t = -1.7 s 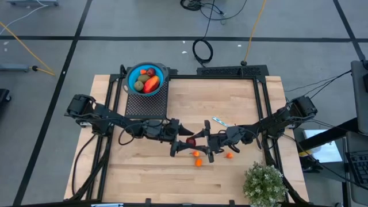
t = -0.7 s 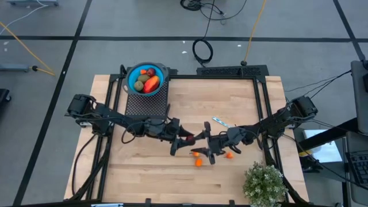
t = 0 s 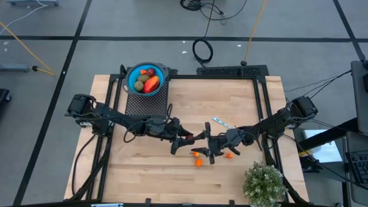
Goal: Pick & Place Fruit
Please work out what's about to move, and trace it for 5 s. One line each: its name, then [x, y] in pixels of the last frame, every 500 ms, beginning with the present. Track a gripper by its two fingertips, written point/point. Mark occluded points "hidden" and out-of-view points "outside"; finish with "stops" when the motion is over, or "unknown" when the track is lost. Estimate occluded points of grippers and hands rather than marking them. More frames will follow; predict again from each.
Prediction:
dark red plum: [190, 140] [189, 139] [190, 137] [190, 135] [189, 129] [184, 117] [176, 110] [169, 94] [158, 80] [149, 77] [146, 78]
robot's left gripper: [193, 136]/[193, 143] [193, 136]/[193, 142] [193, 134]/[193, 140] [193, 132]/[194, 138] [193, 127]/[194, 133] [186, 112]/[187, 119] [179, 109]/[178, 117] [171, 88]/[174, 94] [158, 74]/[163, 78] [146, 74]/[152, 78] [144, 74]/[151, 78]
robot's right gripper: [191, 149]/[189, 140] [193, 151]/[192, 142] [202, 152]/[201, 148] [214, 146]/[214, 145] [222, 141]/[222, 141] [226, 134]/[226, 134] [230, 131]/[230, 131] [230, 125]/[230, 125] stops

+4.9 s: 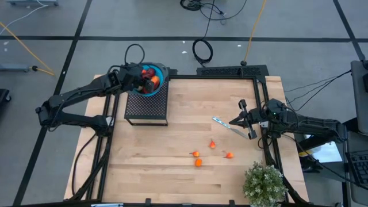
robot's left gripper: [145, 74]/[151, 77] [144, 75]/[151, 79] [142, 74]/[152, 79] [144, 75]/[154, 81] [150, 77]/[158, 85] [163, 94]/[166, 106] [163, 106]/[163, 119] [152, 109]/[152, 121] [147, 111]/[147, 123] stops
robot's right gripper: [229, 123]/[229, 123] [229, 123]/[229, 123] [229, 123]/[229, 123] [229, 123]/[229, 123] [229, 123]/[229, 123] [229, 123]/[229, 123] [229, 127]/[229, 127] [228, 131]/[228, 131] [221, 140]/[221, 140] [212, 154]/[212, 154] [203, 161]/[201, 159]

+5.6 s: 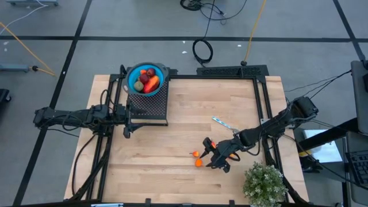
small orange: [198, 162] [198, 162] [198, 162] [198, 162] [196, 162] [194, 162] [192, 160] [190, 157] [188, 153] [185, 148] [182, 147]
robot's right gripper: [206, 166]/[200, 159] [201, 168]/[195, 161] [200, 167]/[193, 160] [199, 164]/[195, 160] [199, 166]/[196, 162] [195, 164]/[193, 160] [192, 162]/[190, 159] [190, 156]/[188, 154] [188, 155]/[186, 151] [186, 149]/[184, 144] [182, 149]/[181, 144]

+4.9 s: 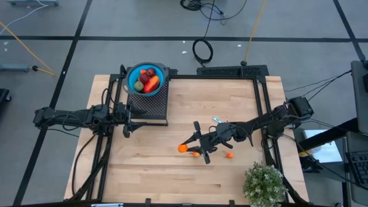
small orange: [183, 148] [181, 143] [179, 139] [178, 137] [178, 135] [178, 134] [177, 133] stops
robot's left gripper: [148, 113]/[147, 123] [153, 115]/[152, 126] [163, 123]/[161, 134] [176, 129]/[174, 142] [177, 129]/[176, 141] [177, 127]/[177, 137] [178, 126]/[177, 136] [178, 126]/[177, 135] stops
robot's right gripper: [183, 150]/[182, 145] [181, 144]/[180, 140] [179, 141]/[178, 136] [178, 139]/[177, 134] [177, 137]/[177, 132] [178, 137]/[177, 132] [177, 136]/[177, 131] stops

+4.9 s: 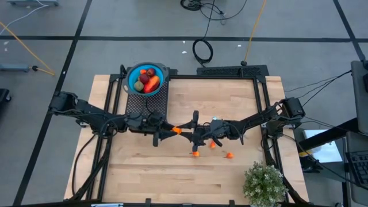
small orange: [177, 131] [177, 131] [176, 131] [176, 131] [176, 131] [176, 131] [176, 131] [176, 131] [176, 132] [175, 134] [168, 146]
robot's left gripper: [178, 129]/[177, 133] [178, 129]/[177, 133] [177, 130]/[177, 133] [177, 130]/[177, 134] [177, 130]/[177, 134] [177, 130]/[177, 134] [177, 130]/[177, 134] [177, 130]/[177, 134] [178, 131]/[177, 136] [177, 131]/[177, 137] [173, 146]/[171, 152]
robot's right gripper: [176, 133]/[176, 129] [177, 135]/[177, 129] [178, 137]/[178, 128] [184, 134]/[184, 126] [198, 128]/[198, 127] [214, 127]/[214, 127] [227, 129]/[227, 129] [231, 127]/[231, 127] stops

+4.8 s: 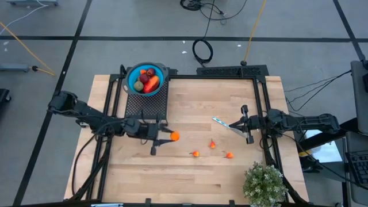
small orange: [175, 136] [159, 162] [164, 149] [175, 117] [170, 95] [159, 77] [157, 78] [154, 79] [152, 79] stops
robot's left gripper: [176, 135]/[175, 141] [162, 161]/[157, 167] [167, 154]/[163, 160] [176, 114]/[176, 119] [172, 92]/[174, 97] [158, 76]/[162, 80] [149, 77]/[153, 80] [150, 80]/[154, 83] stops

